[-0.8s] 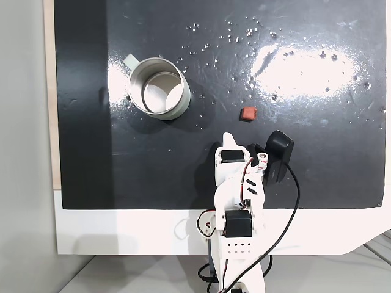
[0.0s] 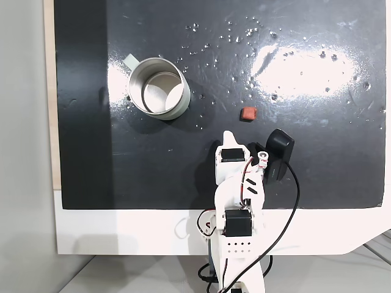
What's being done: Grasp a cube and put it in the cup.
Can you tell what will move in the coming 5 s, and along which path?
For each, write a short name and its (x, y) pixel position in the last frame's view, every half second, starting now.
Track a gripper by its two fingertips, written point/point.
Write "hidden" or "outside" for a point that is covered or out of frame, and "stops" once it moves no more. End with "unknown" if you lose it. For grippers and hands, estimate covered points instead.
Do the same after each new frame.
gripper: (232, 134)/(232, 134) (243, 131)/(243, 131) (253, 112)/(253, 112) (258, 108)/(258, 108) (258, 112)/(259, 102) (257, 116)/(260, 94) (248, 126)/(250, 105) (249, 126)/(250, 115) (248, 128)/(249, 120) (244, 124)/(245, 115) (234, 110)/(234, 101)

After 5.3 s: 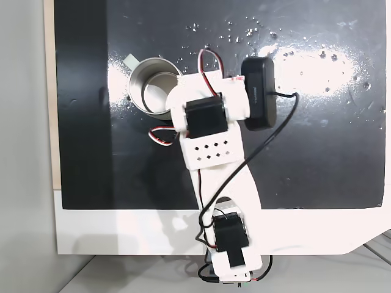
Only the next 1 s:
gripper: (199, 96)/(199, 87) (162, 90)/(159, 81) (150, 98)/(143, 84)

